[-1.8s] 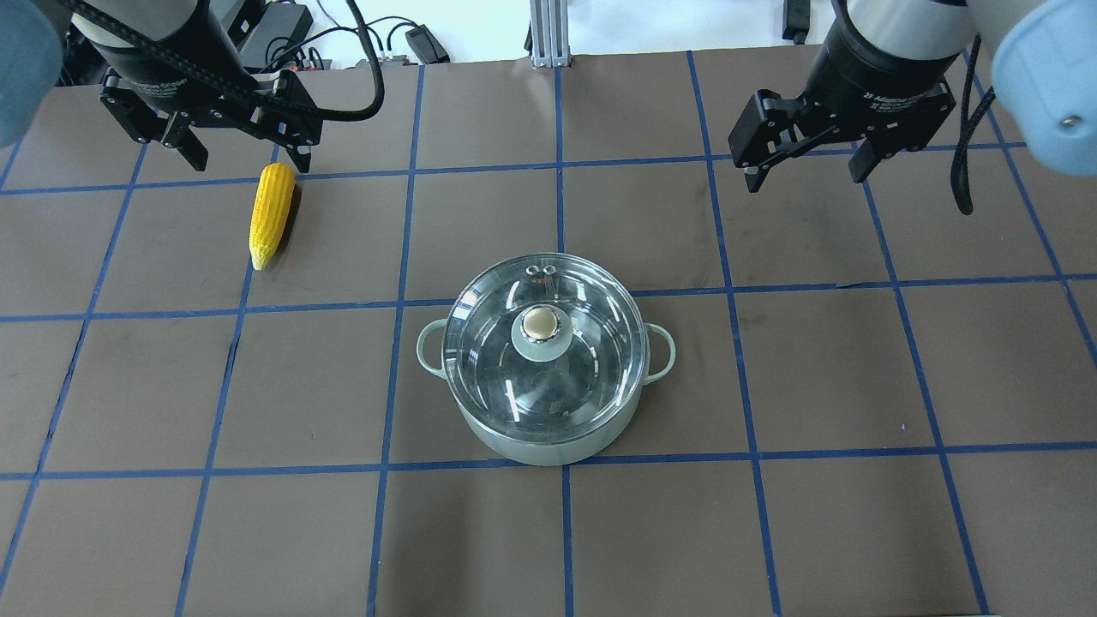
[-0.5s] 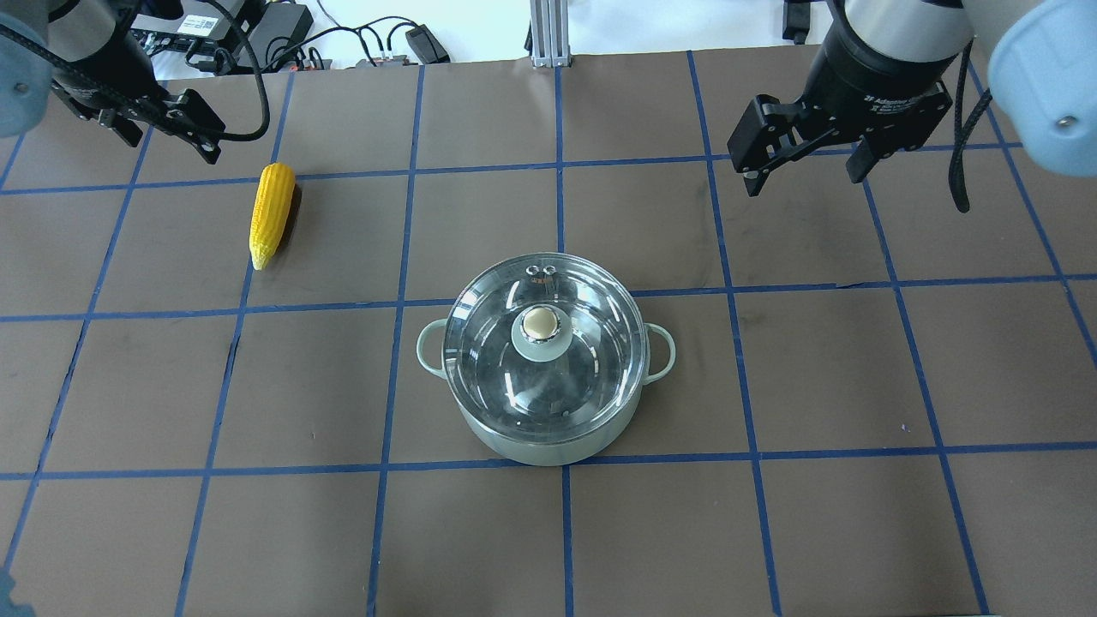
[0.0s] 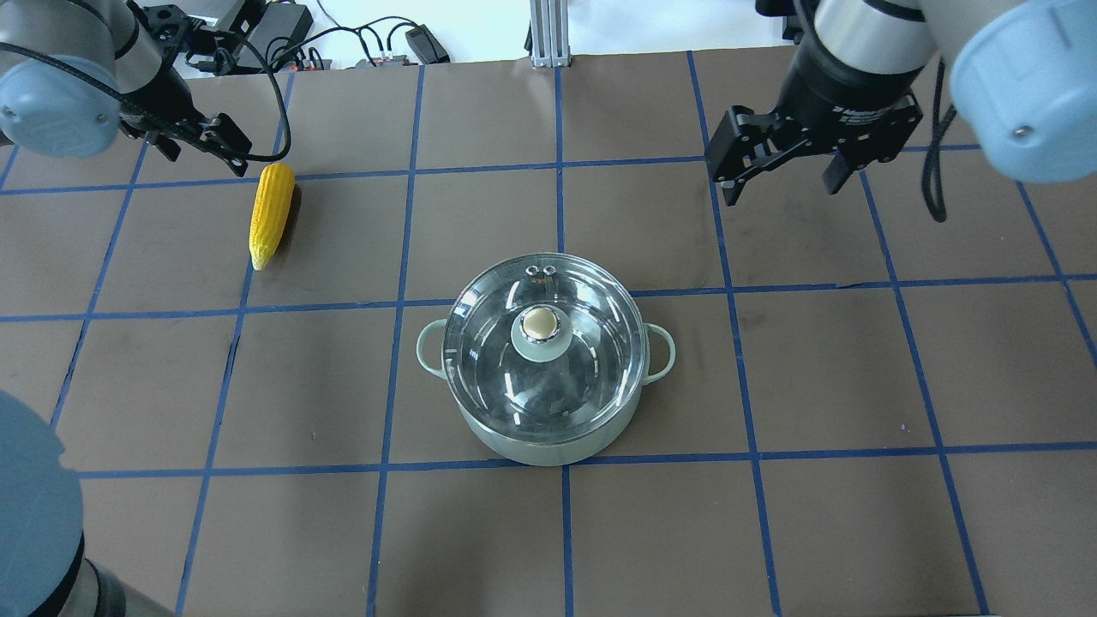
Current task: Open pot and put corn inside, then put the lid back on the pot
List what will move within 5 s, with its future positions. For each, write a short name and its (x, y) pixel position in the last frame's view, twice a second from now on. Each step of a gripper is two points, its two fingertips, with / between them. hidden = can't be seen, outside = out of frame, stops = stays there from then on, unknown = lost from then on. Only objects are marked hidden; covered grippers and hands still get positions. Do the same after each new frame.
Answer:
yellow corn cob: (269, 214) (269, 214) (269, 214) (269, 214) (269, 215) (267, 217) (263, 213) (229, 201) (231, 199) (362, 223) (479, 267)
glass pot lid with knob: (545, 348) (545, 348) (545, 348) (545, 348) (545, 348) (545, 348) (545, 343) (564, 319) (609, 291) (782, 241) (796, 257)
robot's left gripper: (192, 161)/(253, 173) (231, 167)/(285, 174) (245, 179)/(296, 187) (244, 189)/(295, 198) (247, 186)/(297, 198) (259, 190)/(295, 200) (265, 190)/(282, 195) (230, 172)/(250, 176) (257, 169)/(280, 171) (351, 188)/(376, 188) (473, 231)/(499, 231)
robot's right gripper: (708, 202)/(801, 192) (549, 254)/(631, 247) (517, 295)/(593, 289) (516, 313)/(592, 311) (503, 329)/(577, 326) (514, 331)/(570, 327) (523, 327)/(563, 324) (544, 295)/(588, 293) (644, 245)/(692, 242) (761, 213)/(815, 214) (775, 228)/(830, 228)

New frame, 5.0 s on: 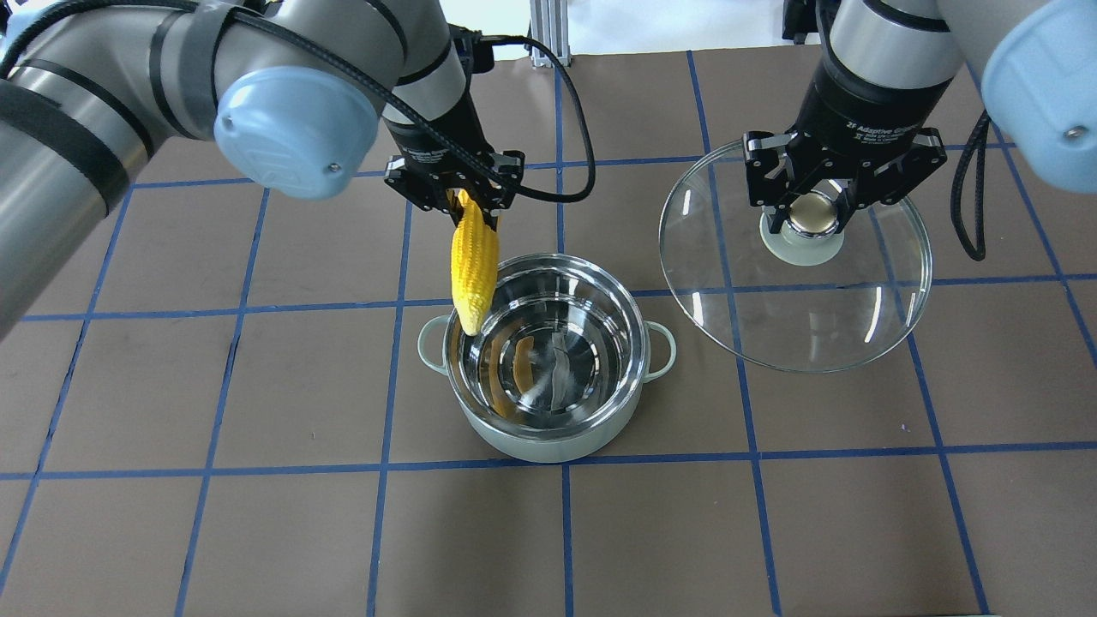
yellow corn cob: (475, 262) (526, 326) (532, 340) (537, 353) stops
glass pot lid with knob: (795, 255) (800, 271) (800, 273) (799, 274) (798, 275) (796, 276) (741, 277) (658, 290) (568, 317) (554, 334) (551, 340)
robot's left gripper: (466, 226)/(492, 225) (519, 285)/(544, 288) (534, 294)/(558, 297) (533, 312)/(557, 316) (515, 306)/(569, 317) (485, 292)/(556, 304) (362, 200)/(440, 204) (265, 165)/(345, 169) (246, 161)/(328, 162) (268, 173)/(348, 168) (264, 183)/(347, 178)
robot's right gripper: (775, 226)/(829, 226) (777, 241)/(832, 241) (777, 243)/(831, 243) (776, 245)/(831, 245) (776, 245)/(831, 245) (775, 246)/(829, 246) (758, 248)/(811, 247) (624, 265)/(671, 261) (546, 294)/(588, 293) (533, 313)/(574, 312) (528, 318)/(569, 317)

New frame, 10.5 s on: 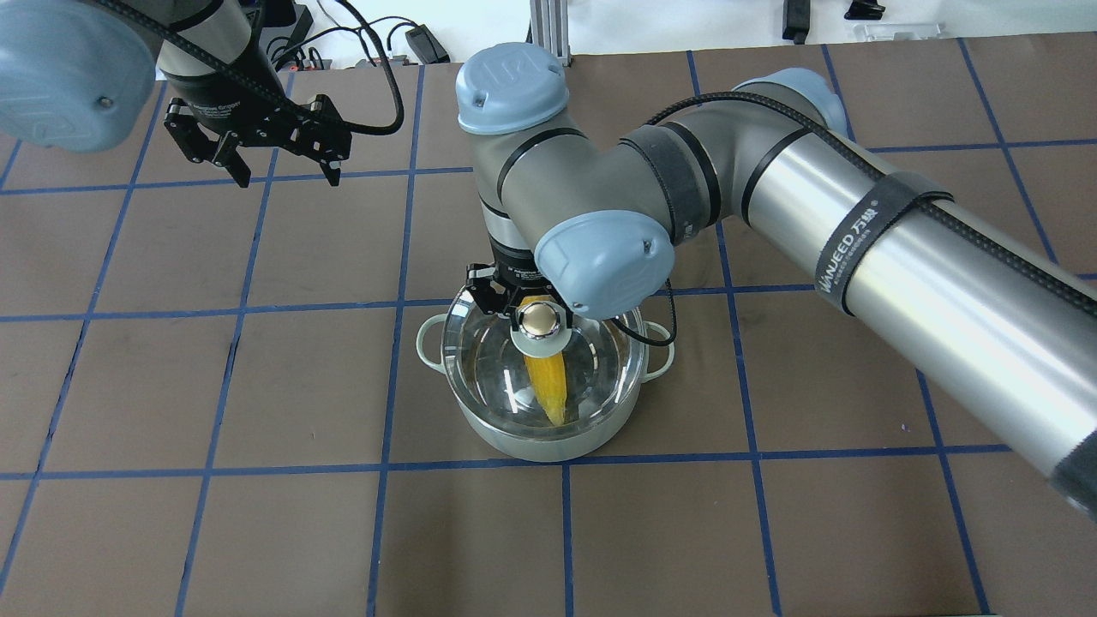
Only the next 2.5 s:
robot's left gripper: (250, 182)/(333, 180) (250, 181)/(333, 179) (250, 176)/(334, 174) (268, 177)/(350, 172) stops
robot's right gripper: (514, 323)/(573, 320) (513, 296)/(592, 296) (596, 241)/(687, 244) (749, 203)/(847, 204) (774, 203)/(874, 203) (772, 205)/(871, 206)

